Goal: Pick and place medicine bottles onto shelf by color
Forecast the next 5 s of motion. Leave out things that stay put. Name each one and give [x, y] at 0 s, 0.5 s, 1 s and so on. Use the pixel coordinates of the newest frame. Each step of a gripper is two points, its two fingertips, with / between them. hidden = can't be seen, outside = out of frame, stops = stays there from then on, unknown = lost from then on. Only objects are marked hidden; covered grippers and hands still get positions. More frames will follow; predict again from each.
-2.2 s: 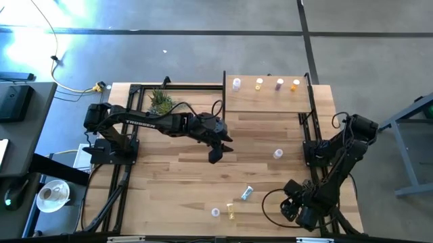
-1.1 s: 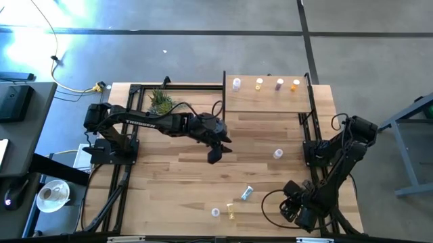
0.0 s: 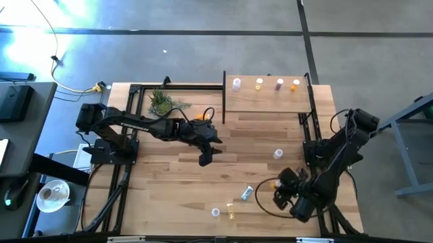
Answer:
orange bottle with white cap: [276, 184] [280, 152] [284, 124] [289, 109] [296, 91] stops
robot's left gripper: [222, 143]/[222, 152] [222, 139]/[222, 147] [220, 125]/[220, 134] [215, 107]/[216, 115] [214, 103]/[215, 111] [214, 102]/[215, 111] [213, 101]/[214, 110] stops
robot's right gripper: [275, 186]/[278, 183] [277, 153]/[281, 150] [283, 124]/[287, 121] [292, 104]/[296, 102] [297, 94]/[301, 93] [296, 95]/[301, 94] [297, 95]/[302, 94] [295, 101]/[300, 100] stops

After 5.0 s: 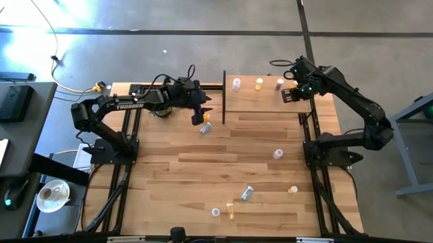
robot's left gripper: [211, 100]/[212, 108] [211, 100]/[212, 109] [211, 100]/[212, 109] [211, 100]/[212, 109] [211, 100]/[212, 109] [211, 100]/[212, 109] [206, 101]/[208, 108] [201, 112]/[203, 119] [199, 124]/[201, 131] [202, 124]/[206, 130] [202, 126]/[206, 132]
robot's right gripper: [294, 98]/[299, 97] [296, 97]/[300, 97] [294, 97]/[299, 96] [295, 96]/[300, 96] [293, 95]/[300, 94] [293, 89]/[301, 88] [293, 86]/[300, 84] [285, 92]/[292, 89] [277, 106]/[283, 102] [269, 115]/[275, 111] [267, 115]/[273, 111]

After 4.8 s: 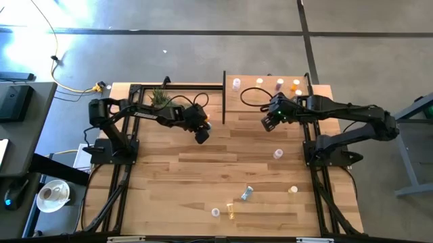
blue bottle with white cap: [206, 128] [206, 128] [208, 130] [219, 136] [231, 137] [236, 131] [237, 125] [238, 123] [238, 122] [239, 121] [242, 119]
robot's left gripper: [203, 126]/[207, 131] [202, 128]/[205, 133] [205, 134]/[206, 137] [215, 141]/[215, 144] [231, 137]/[231, 141] [236, 132]/[235, 137] [238, 126]/[238, 130] [238, 122]/[238, 127] stops
robot's right gripper: [268, 115]/[274, 111] [267, 115]/[273, 111] [264, 116]/[269, 112] [253, 119]/[257, 114] [249, 121]/[251, 114] [243, 125]/[243, 118] [238, 126]/[238, 118] [239, 126]/[239, 119] [239, 125]/[239, 119] [240, 124]/[240, 119] [242, 122]/[242, 118]

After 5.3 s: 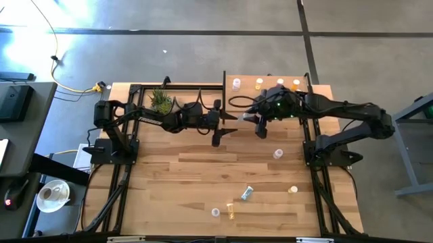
blue bottle with white cap: [244, 117] [260, 104] [277, 97] hidden hidden [281, 90] [280, 94] stops
robot's left gripper: [238, 120]/[238, 130] [236, 117]/[236, 126] [236, 117]/[236, 127] [236, 118]/[236, 127] [235, 118]/[235, 128] [235, 118]/[235, 128] [235, 119]/[235, 128] [235, 119]/[235, 128] [235, 119]/[235, 128] [234, 120]/[234, 129] [228, 118]/[228, 127]
robot's right gripper: [244, 118]/[245, 114] [258, 107]/[260, 103] [273, 102]/[275, 98] [286, 103]/[289, 100] [283, 96]/[287, 94] [279, 94]/[283, 92] [277, 95]/[281, 93] [277, 95]/[281, 93] [277, 94]/[283, 91] [277, 91]/[282, 89] [273, 106]/[278, 102]

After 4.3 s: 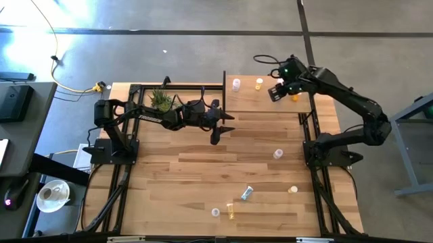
robot's left gripper: [235, 119]/[235, 128] [231, 118]/[231, 128] [222, 120]/[223, 130] [218, 143]/[217, 152] [212, 171]/[208, 181] [207, 195]/[202, 205] [213, 198]/[209, 209] [217, 207]/[212, 218] [219, 211]/[214, 221] [221, 211]/[216, 221] [221, 211]/[219, 217]
robot's right gripper: [277, 90]/[283, 88] [273, 99]/[279, 95] [271, 116]/[276, 112] [267, 125]/[272, 120] [263, 131]/[268, 126] stops

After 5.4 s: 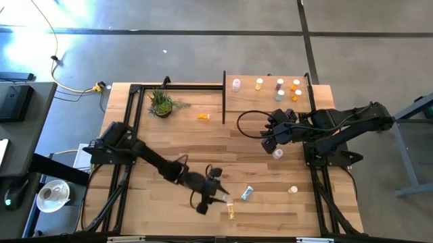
clear bottle with white cap: [227, 198] [230, 153] [228, 109] [233, 92] stops
robot's left gripper: [229, 196]/[227, 203] [234, 150]/[232, 157] [231, 106]/[232, 113] [236, 90]/[236, 96] [239, 90]/[240, 96] [239, 91]/[240, 97] [238, 91]/[239, 96] [236, 91]/[238, 97] [237, 90]/[239, 97] [237, 86]/[239, 94] [228, 79]/[230, 88]
robot's right gripper: [261, 132]/[265, 127] [261, 126]/[266, 120] [262, 125]/[266, 120] [265, 111]/[270, 105] [270, 103]/[275, 98] stops

